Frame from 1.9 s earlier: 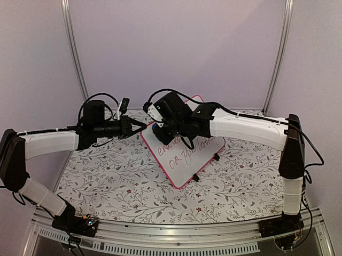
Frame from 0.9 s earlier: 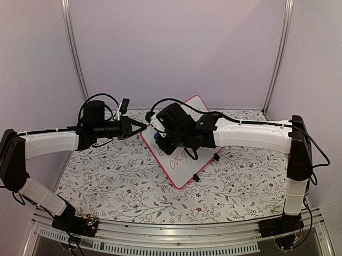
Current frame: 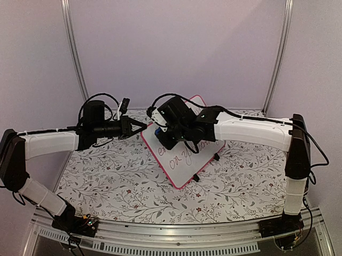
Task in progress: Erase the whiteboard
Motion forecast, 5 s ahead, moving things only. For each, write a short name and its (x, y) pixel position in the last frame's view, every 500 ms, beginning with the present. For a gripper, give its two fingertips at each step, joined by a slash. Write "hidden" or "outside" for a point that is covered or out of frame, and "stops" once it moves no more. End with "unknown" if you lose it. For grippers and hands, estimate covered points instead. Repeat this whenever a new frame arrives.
blue and black eraser: (162, 137) (162, 133) (162, 131) (164, 135) (166, 139) (167, 135) (167, 131) (162, 139) (161, 142) (163, 144) (165, 136)
robot's right gripper: (162, 136)/(165, 132) (160, 129)/(164, 126) (161, 129)/(164, 126) (163, 135)/(166, 132) (166, 139)/(169, 136) (166, 135)/(170, 131) (165, 130)/(168, 127) (160, 139)/(163, 135) (159, 142)/(162, 138) (162, 144)/(165, 140) (167, 121)/(171, 118)

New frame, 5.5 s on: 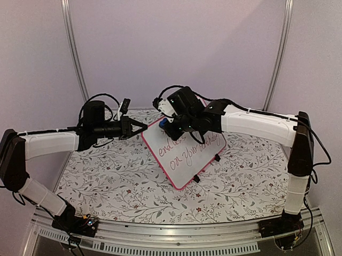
blue and black eraser: (167, 128) (167, 131) (169, 134) (171, 139) (169, 129) (167, 125) (167, 128) (170, 131) (173, 134) stops
robot's right gripper: (165, 128)/(169, 124) (166, 131)/(169, 128) (168, 134)/(171, 131) (170, 139)/(174, 136) (169, 131)/(173, 128) (165, 126)/(169, 123) (166, 127)/(169, 124) (169, 131)/(173, 128) (173, 134)/(176, 131) (177, 138)/(180, 135) (175, 134)/(179, 131)

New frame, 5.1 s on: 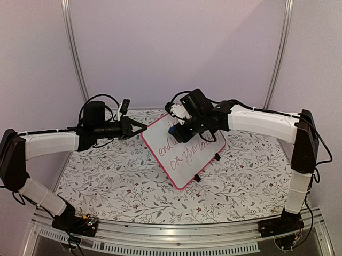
blue and black eraser: (176, 133) (174, 127) (174, 124) (178, 130) (181, 133) (181, 129) (180, 123) (182, 126) (187, 133) (187, 132) (184, 122)
robot's right gripper: (175, 134)/(178, 131) (172, 126)/(176, 123) (171, 123)/(174, 120) (177, 131)/(180, 129) (180, 135)/(184, 133) (179, 125)/(182, 123) (177, 121)/(181, 118) (181, 126)/(184, 124) (186, 133)/(189, 131) (186, 130)/(189, 128) (182, 119)/(185, 117)

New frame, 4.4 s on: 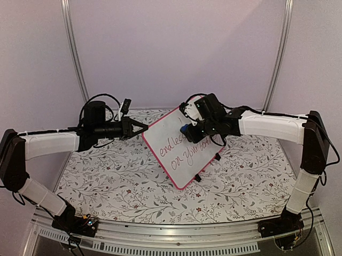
blue and black eraser: (188, 133) (184, 123) (187, 125) (193, 136) (198, 133) (206, 118) (212, 113) (206, 119) (200, 117) (197, 117) (198, 120)
robot's left gripper: (147, 128)/(147, 128) (148, 129)/(148, 129) (148, 129)/(148, 129) (148, 129)/(148, 129) (146, 126)/(148, 124) (154, 86)/(163, 83) (167, 116)/(174, 115) (172, 120)/(175, 120) stops
robot's right gripper: (186, 132)/(190, 130) (182, 119)/(185, 117) (184, 124)/(188, 122) (192, 136)/(195, 134) (197, 133)/(200, 131) (204, 117)/(208, 115) (211, 112)/(215, 110) (204, 120)/(207, 118) (197, 115)/(201, 114) (195, 116)/(198, 115) (196, 120)/(199, 118)

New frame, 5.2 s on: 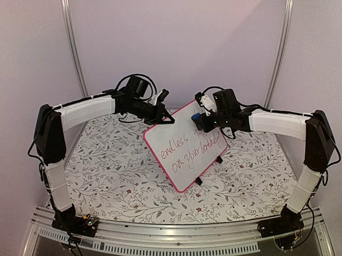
blue and black eraser: (199, 121) (200, 124) (200, 126) (201, 127) (202, 129) (202, 130) (203, 130) (203, 132) (203, 134) (204, 131) (203, 120)
robot's left gripper: (173, 122)/(173, 122) (173, 122)/(173, 122) (173, 122)/(173, 122) (173, 122)/(173, 122) (173, 122)/(173, 122) (173, 122)/(173, 122) (173, 122)/(173, 122) (171, 122)/(173, 122) (170, 122)/(174, 122) (167, 120)/(173, 120) (162, 116)/(172, 115)
robot's right gripper: (196, 122)/(200, 120) (197, 125)/(200, 123) (198, 127)/(201, 126) (198, 128)/(202, 126) (199, 130)/(202, 128) (200, 131)/(203, 129) (200, 131)/(203, 129) (201, 134)/(204, 132) (201, 134)/(204, 132) (201, 132)/(205, 130) (202, 123)/(205, 121)

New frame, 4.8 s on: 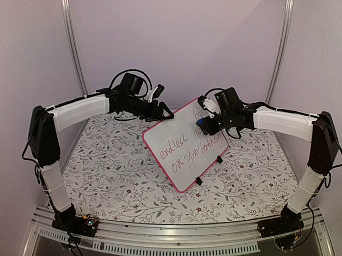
blue and black eraser: (204, 126) (201, 107) (198, 108) (200, 111) (199, 105) (198, 98) (199, 104) (203, 110) stops
robot's left gripper: (164, 118)/(172, 116) (160, 113)/(171, 112) (154, 112)/(169, 110) (141, 95)/(155, 92) (135, 94)/(147, 90) (117, 91)/(127, 84) (129, 90)/(140, 85) (150, 106)/(162, 103) (160, 116)/(171, 116) (163, 116)/(171, 116) (167, 120)/(172, 120)
robot's right gripper: (202, 126)/(205, 124) (199, 107)/(203, 105) (197, 108)/(200, 107) (199, 113)/(202, 112) (198, 104)/(201, 103) (196, 98)/(199, 97) (197, 109)/(200, 108) (202, 110)/(205, 109) stops

